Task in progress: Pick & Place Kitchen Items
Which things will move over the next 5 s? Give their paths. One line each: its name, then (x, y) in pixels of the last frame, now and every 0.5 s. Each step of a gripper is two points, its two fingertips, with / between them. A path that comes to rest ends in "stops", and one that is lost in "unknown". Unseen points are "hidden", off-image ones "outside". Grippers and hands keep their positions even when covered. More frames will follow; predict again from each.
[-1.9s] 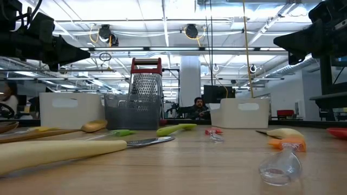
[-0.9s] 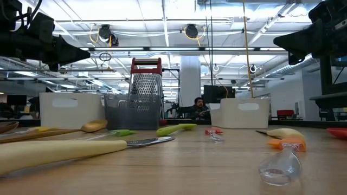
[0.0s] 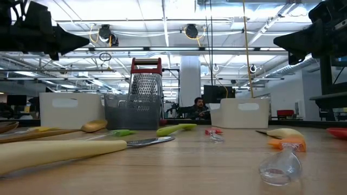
robot's left gripper: (89, 40)/(89, 40) (88, 38)/(89, 35) (91, 33)/(92, 29) (93, 47)/(93, 44) (86, 50)/(85, 44) (67, 75)/(64, 71) (68, 77)/(66, 74) (75, 78)/(75, 72) (81, 90)/(81, 85) (52, 83)/(56, 74) outside
robot's right gripper: (276, 54)/(276, 55) (276, 54)/(276, 55) (276, 54)/(276, 54) (276, 54)/(276, 55) (276, 54)/(276, 55) (277, 23)/(277, 23) (265, 54)/(265, 55) (262, 33)/(261, 35) (260, 32)/(258, 37) (258, 33)/(258, 34) (254, 40)/(255, 41)

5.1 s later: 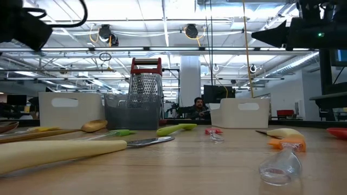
dark wooden spoon: (6, 127) (6, 127) (6, 127) (10, 123) (24, 110) (45, 93) (66, 76) (64, 87) (60, 100) stops
robot's left gripper: outside outside outside outside outside (30, 57)/(31, 56) (76, 71)/(76, 71) (75, 94)/(75, 94) (68, 108)/(70, 108) (59, 105)/(62, 106) (60, 88)/(64, 88)
robot's right gripper: (253, 42)/(254, 43) (251, 40)/(252, 40) (253, 33)/(252, 33) (248, 40)/(246, 40) (244, 38)/(243, 38) (243, 40)/(241, 40) (241, 44)/(239, 46) (240, 50)/(238, 52) stops

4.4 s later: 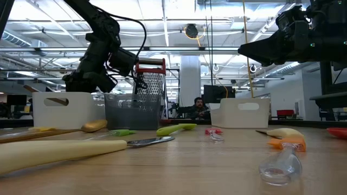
light wooden spoon: (56, 132) (56, 132) (56, 132) (56, 132) (56, 132) (56, 132) (56, 132) (56, 132) (56, 132) (59, 133) (60, 124)
robot's left gripper: (63, 107)/(66, 108) (60, 92)/(63, 92) (59, 75)/(64, 74) (72, 68)/(77, 65) (75, 60)/(82, 55) (55, 88)/(63, 87) (70, 102)/(79, 100) (67, 115)/(75, 114) (62, 136)/(70, 136) (55, 141)/(61, 141) (61, 123)/(61, 123)
robot's right gripper: (240, 50)/(238, 53) (240, 49)/(238, 52) (240, 45)/(238, 47) (240, 39)/(239, 40) (241, 34)/(240, 35) (236, 37)/(235, 37) (210, 50)/(212, 50) (203, 51)/(205, 51) stops

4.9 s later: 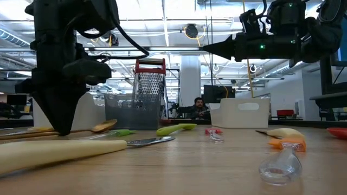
light wooden spoon: (61, 132) (56, 89) (56, 67) (68, 74) (73, 85) (70, 95) (68, 101) (70, 104) stops
robot's left gripper: (59, 133)/(60, 133) (66, 89)/(66, 89) (68, 70)/(68, 70) (84, 75)/(84, 75) (73, 86)/(73, 86) (70, 102)/(70, 102) (75, 106)/(76, 106) (79, 106)/(80, 106) stops

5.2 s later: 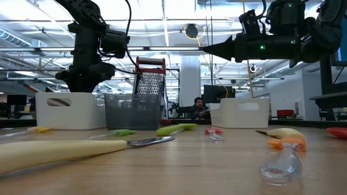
red spoon: (339, 133) (339, 133) (339, 133) (339, 133) (339, 133) (339, 133) (339, 133) (339, 133) (343, 134) (343, 137) (303, 67)
robot's left gripper: (77, 106)/(81, 106) (80, 102)/(85, 101) (109, 78)/(114, 76) (125, 70)/(130, 67) (149, 54)/(152, 51) (150, 53)/(154, 50) (153, 51)/(156, 48) stops
robot's right gripper: (204, 52)/(205, 52) (204, 52)/(205, 52) (204, 53)/(205, 53) (203, 61)/(205, 62) (208, 84)/(208, 84) (263, 90)/(247, 93) outside/(319, 89) outside/(327, 115) outside/(333, 160) outside/(337, 158) (311, 54)/(296, 50)

